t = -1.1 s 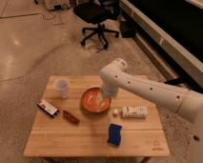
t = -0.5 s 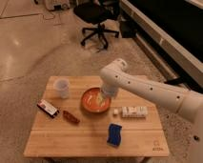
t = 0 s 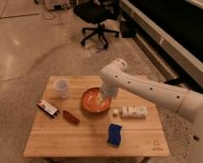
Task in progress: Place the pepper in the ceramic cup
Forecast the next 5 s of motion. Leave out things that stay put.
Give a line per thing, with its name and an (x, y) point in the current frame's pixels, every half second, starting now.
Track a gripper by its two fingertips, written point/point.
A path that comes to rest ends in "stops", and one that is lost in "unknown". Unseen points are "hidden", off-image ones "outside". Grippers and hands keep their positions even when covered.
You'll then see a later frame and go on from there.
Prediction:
dark red pepper: (71, 117) (71, 117) (71, 117) (71, 117) (71, 117) (71, 117) (71, 118) (70, 116) (68, 111) (64, 102) (57, 89)
robot's right gripper: (97, 103)/(112, 96) (97, 103)/(112, 96) (97, 103)/(112, 96) (91, 106)/(105, 97) (71, 114)/(85, 103) (61, 118)/(74, 106) (60, 120)/(73, 109) (65, 118)/(72, 112) (68, 113)/(69, 113) (61, 99)/(62, 98) (55, 87)/(56, 86)

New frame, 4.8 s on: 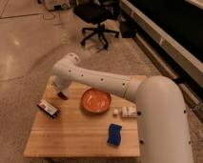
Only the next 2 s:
dark red pepper: (60, 93) (53, 84) (56, 84) (59, 83) (61, 82)
robot's right gripper: (57, 90)/(58, 90) (51, 82)/(52, 81) (54, 78)/(56, 77) (52, 79)/(63, 74) (53, 84)/(69, 77)

